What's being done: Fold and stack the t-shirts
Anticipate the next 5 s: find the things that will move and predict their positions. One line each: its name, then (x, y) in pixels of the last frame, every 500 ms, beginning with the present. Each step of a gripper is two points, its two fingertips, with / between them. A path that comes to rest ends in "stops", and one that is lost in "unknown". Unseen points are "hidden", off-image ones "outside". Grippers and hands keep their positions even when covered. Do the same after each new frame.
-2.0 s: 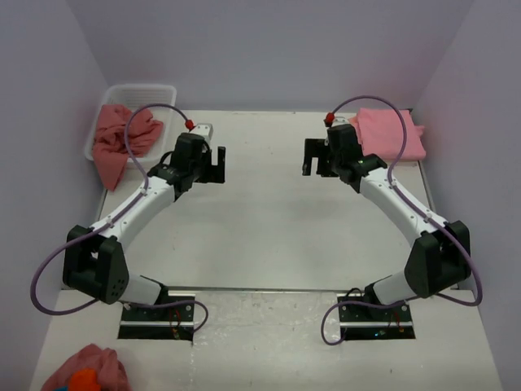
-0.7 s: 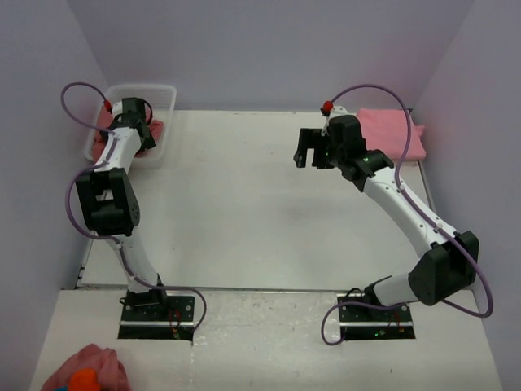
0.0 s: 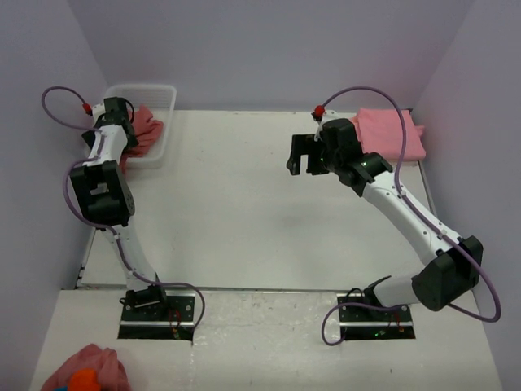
salmon red t-shirt: (121, 140) (122, 140) (124, 139) (126, 136) (132, 130) (142, 125) (186, 152) (222, 182) (227, 190) (236, 189) (253, 177)
robot's left gripper: (101, 162)/(122, 150) (104, 161)/(116, 154) (105, 154)/(109, 152) (108, 148)/(108, 148) (105, 103)/(105, 103) (127, 74)/(127, 74) (133, 24)/(133, 24) (171, 64)/(171, 64) (201, 118)/(201, 118) (233, 81)/(233, 81) (212, 57)/(212, 57)
robot's right gripper: (288, 163)/(315, 161) (284, 171)/(310, 169) (278, 176)/(304, 173) (278, 178)/(305, 174) (299, 161)/(300, 161) (314, 142)/(314, 142) (320, 150)/(320, 150) (353, 125)/(353, 125) (343, 133)/(343, 133) stops

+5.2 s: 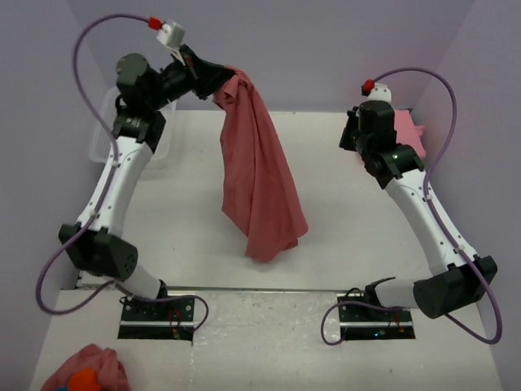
salmon red t-shirt: (259, 173) (235, 189) (234, 187) (234, 188) (234, 188) (234, 187) (234, 187) (241, 178) (258, 131) (265, 156) (275, 189)
robot's left gripper: (231, 69)/(231, 69) (189, 124)/(189, 124) (192, 120)/(192, 120) (193, 121)/(193, 121) (194, 122)/(194, 122) (195, 123)/(195, 123) (195, 123)/(195, 123) (192, 122)/(192, 122) (174, 81)/(174, 81) (130, 95)/(130, 95) (194, 91)/(194, 91)
robot's right gripper: (346, 131)/(346, 131) (328, 142)/(329, 142) (280, 185)/(286, 185) (268, 194)/(280, 195) (267, 202)/(276, 202) (268, 195)/(273, 195) (271, 188)/(271, 188) (292, 155)/(292, 155) (355, 100)/(355, 100) (430, 103)/(430, 103) (362, 94)/(362, 94)

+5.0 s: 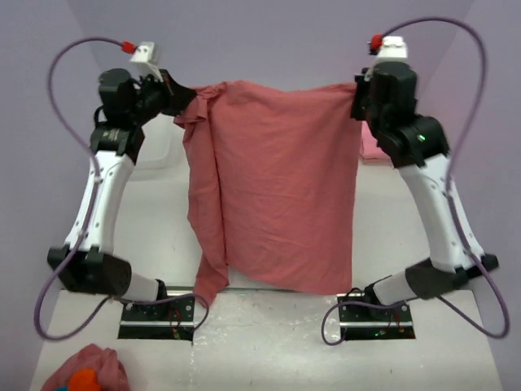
salmon red t-shirt: (275, 189) (281, 170) (271, 166) (270, 172) (270, 172) (270, 172) (270, 172) (270, 172) (271, 170) (272, 167) (273, 166)
robot's left gripper: (194, 91)/(194, 91) (208, 121)/(208, 121) (184, 101)/(206, 97) (258, 135)/(275, 140) (255, 235)/(267, 240) (241, 246)/(253, 249) (243, 250)/(255, 253) (245, 255)/(250, 256) (248, 250)/(248, 250) (253, 225)/(253, 225) (249, 214)/(249, 214)
robot's right gripper: (361, 95)/(361, 95) (358, 109)/(358, 109) (337, 106)/(360, 107) (353, 111)/(379, 116) (347, 142)/(371, 149) (351, 139)/(376, 146) (351, 138)/(376, 145) (351, 138)/(376, 145) (354, 147)/(378, 155) (360, 167)/(378, 175) (357, 174)/(368, 180)

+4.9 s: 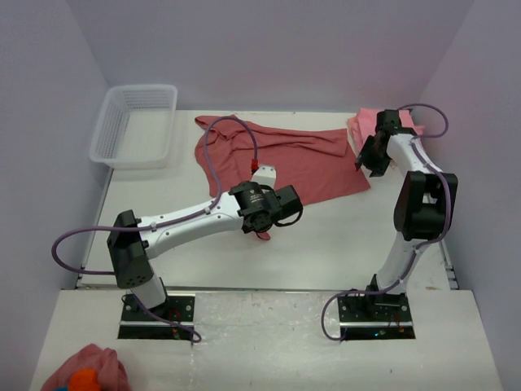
salmon red t-shirt: (273, 166) (274, 165) (274, 165) (274, 165) (274, 163) (274, 161) (278, 149) (242, 159) (244, 206) (273, 213) (262, 184)
robot's left gripper: (249, 217)/(249, 217) (246, 209)/(246, 209) (245, 207)/(245, 207) (242, 206)/(242, 206) (238, 201)/(238, 201) (235, 197)/(235, 197) (205, 121)/(205, 121) (50, 71)/(50, 71) (78, 1)/(78, 1) (204, 83)/(204, 83) (200, 106)/(200, 106)
robot's right gripper: (359, 170)/(370, 175) (359, 179)/(371, 186) (361, 181)/(372, 187) (359, 182)/(371, 189) (363, 187)/(365, 188) (360, 186)/(360, 186) (380, 102)/(380, 102) (439, 97)/(439, 97) (444, 104)/(444, 104) (368, 123)/(368, 123) (349, 119)/(349, 119)

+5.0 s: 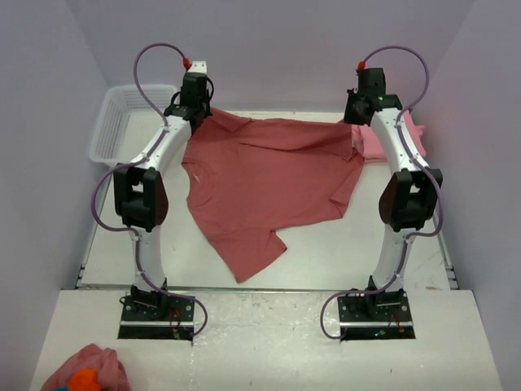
salmon red t-shirt: (262, 184) (249, 159) (226, 144) (235, 198) (258, 214) (266, 189) (262, 184) (229, 137) (244, 178) (278, 133) (243, 47)
robot's left gripper: (200, 106)/(200, 106) (197, 80)/(197, 80) (24, 35)/(24, 35) (158, 38)/(158, 38) (198, 113)/(198, 113) (198, 104)/(198, 104) (198, 111)/(198, 111) (72, 59)/(72, 59) outside (177, 12)/(177, 12) outside
robot's right gripper: (349, 119)/(349, 119) (338, 109)/(338, 109) (400, 95)/(400, 95) (348, 134)/(348, 134) (346, 148)/(346, 148) (352, 143)/(352, 143) (353, 132)/(353, 132) (417, 97)/(417, 97) (466, 53)/(466, 53) (380, 21)/(380, 21) (412, 12)/(412, 12)

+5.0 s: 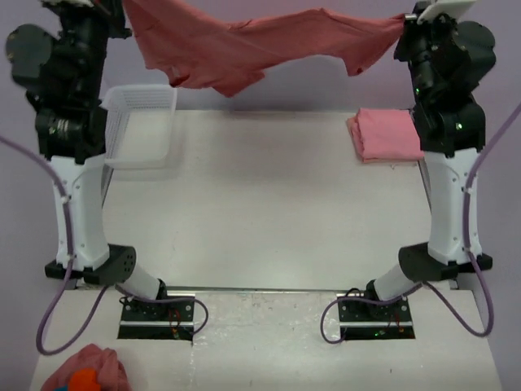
salmon red t-shirt: (244, 45) (217, 117) (270, 163) (267, 99) (271, 94) (278, 145) (274, 146) (282, 151) (268, 99) (257, 44) (272, 130)
robot's left gripper: outside outside outside outside (189, 71)/(189, 71) (197, 93)/(197, 93) (28, 1)/(28, 1) outside outside outside outside
robot's right gripper: (412, 12)/(412, 12) (515, 38)/(515, 38) (377, 1)/(377, 1) (382, 2)/(382, 2) (335, 115)/(335, 115) (338, 118)/(338, 118) (458, 25)/(458, 25) outside (361, 4)/(361, 4) outside outside

